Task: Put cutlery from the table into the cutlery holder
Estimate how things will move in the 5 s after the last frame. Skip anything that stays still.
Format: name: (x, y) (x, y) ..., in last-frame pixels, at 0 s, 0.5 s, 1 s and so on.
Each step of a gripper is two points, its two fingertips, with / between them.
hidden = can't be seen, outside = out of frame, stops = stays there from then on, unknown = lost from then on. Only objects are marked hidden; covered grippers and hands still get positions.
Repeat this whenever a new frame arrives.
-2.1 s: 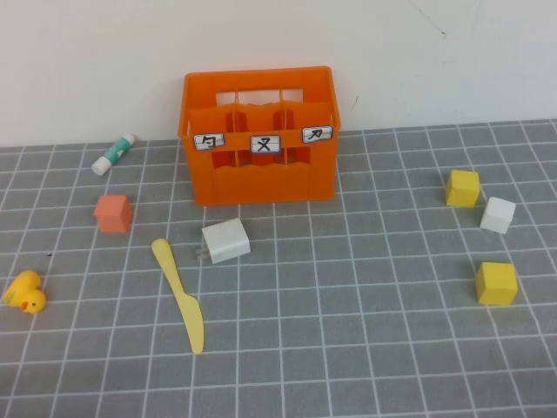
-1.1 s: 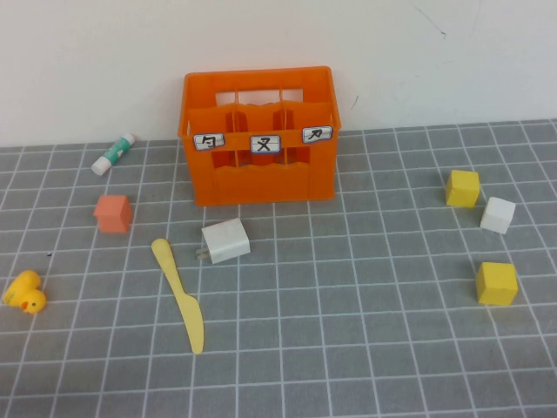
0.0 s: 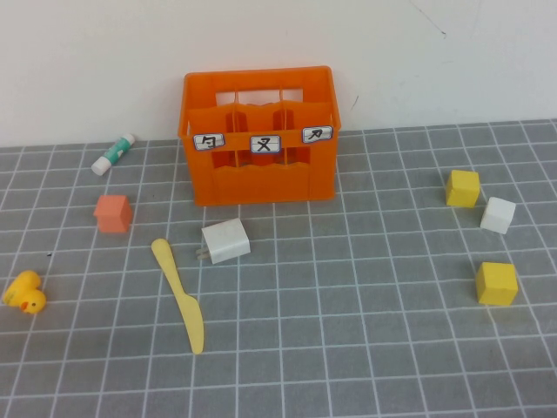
yellow plastic knife: (181, 296) (181, 296) (181, 296) (181, 296) (181, 296) (181, 296) (180, 297) (159, 305) (151, 227) (191, 63) (286, 25)
robot's left gripper: outside outside (17, 187)/(17, 187) (146, 237)/(146, 237) (148, 252)/(183, 245) (159, 267)/(194, 258) (157, 270)/(178, 267) (159, 270)/(170, 269) (145, 195)/(158, 194) outside outside

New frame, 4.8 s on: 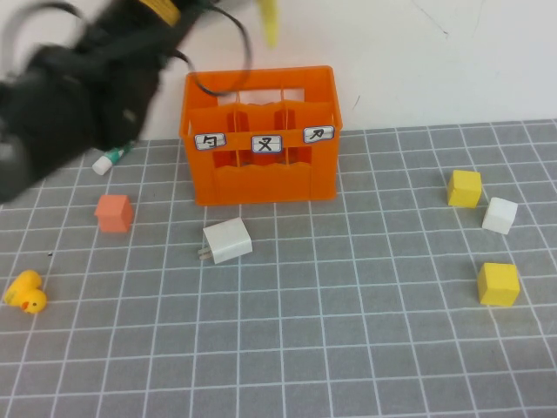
yellow plastic knife: (267, 10) (315, 48) (307, 73) (300, 102) (296, 119) stops
robot's left gripper: outside outside (298, 53)/(309, 53) (279, 18)/(312, 23) outside outside outside (49, 381)/(49, 381) outside outside outside

